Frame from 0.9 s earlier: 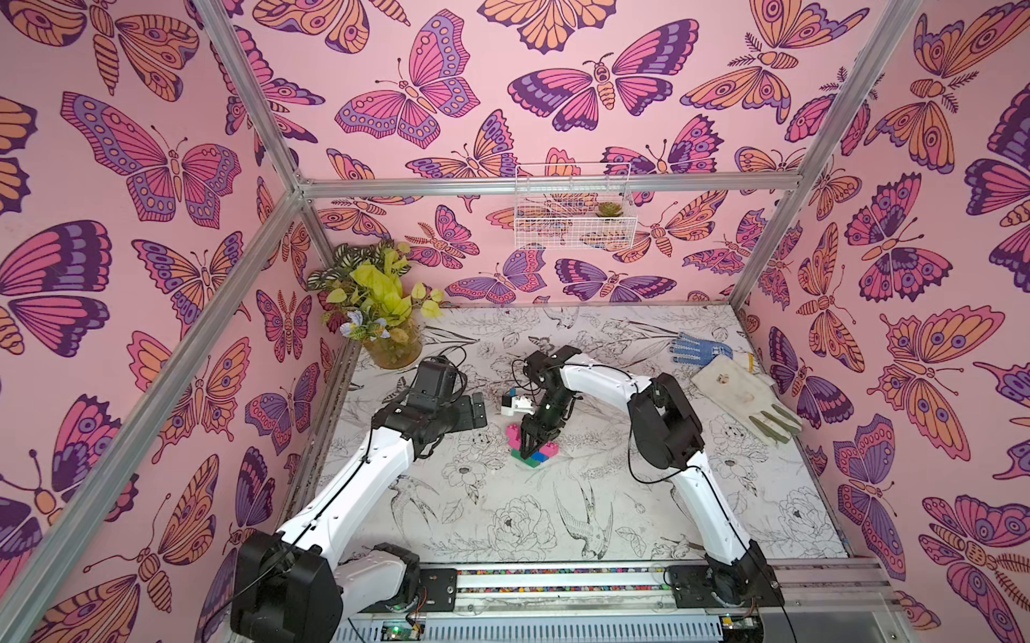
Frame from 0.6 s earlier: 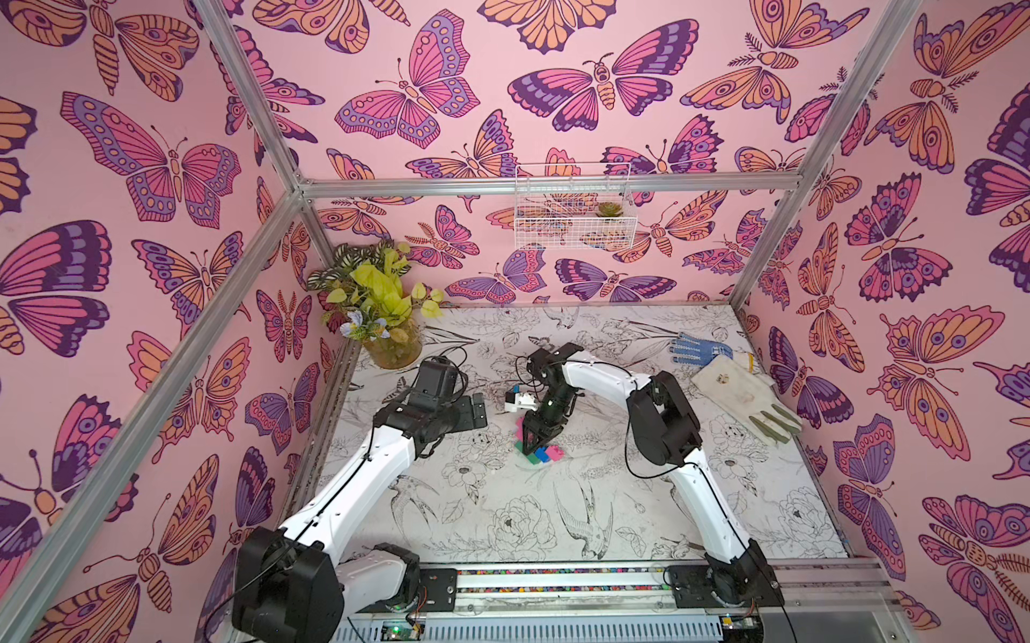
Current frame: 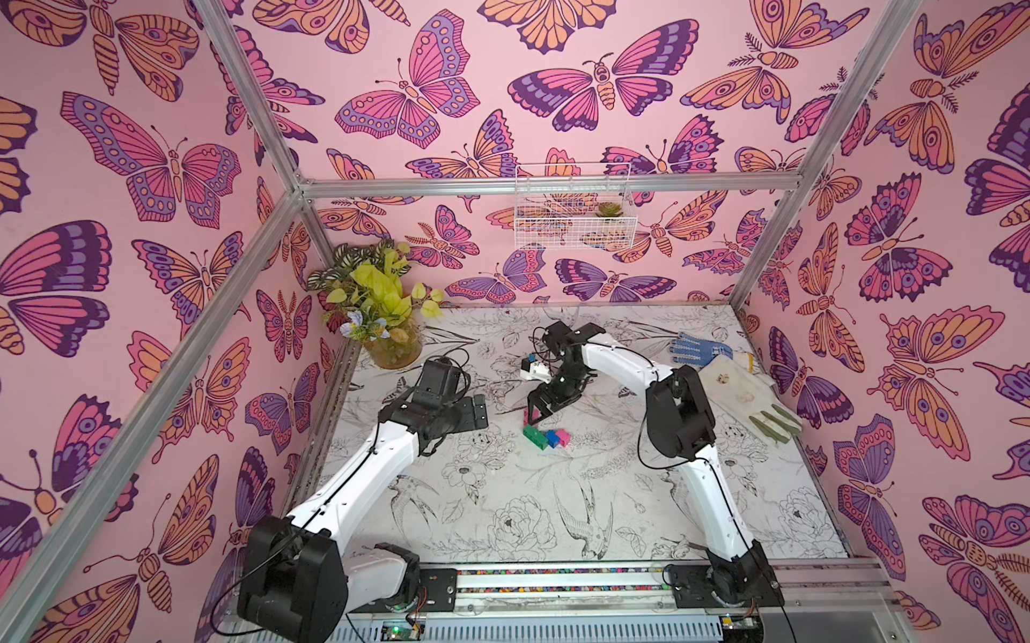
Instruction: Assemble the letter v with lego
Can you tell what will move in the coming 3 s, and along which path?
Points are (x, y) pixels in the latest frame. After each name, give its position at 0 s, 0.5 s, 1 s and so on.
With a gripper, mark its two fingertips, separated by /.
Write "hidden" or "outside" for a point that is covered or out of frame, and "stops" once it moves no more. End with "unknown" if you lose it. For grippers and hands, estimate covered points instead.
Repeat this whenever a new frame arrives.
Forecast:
robot's left gripper: (442, 417)/(483, 411) (410, 397)/(454, 392) (394, 421)/(435, 417) (406, 400)/(446, 400) (407, 393)/(446, 394) stops
robot's right gripper: (528, 422)/(550, 410) (582, 366)/(618, 352) (650, 399)/(691, 394) (665, 403)/(706, 403) (674, 388)/(715, 392) stops

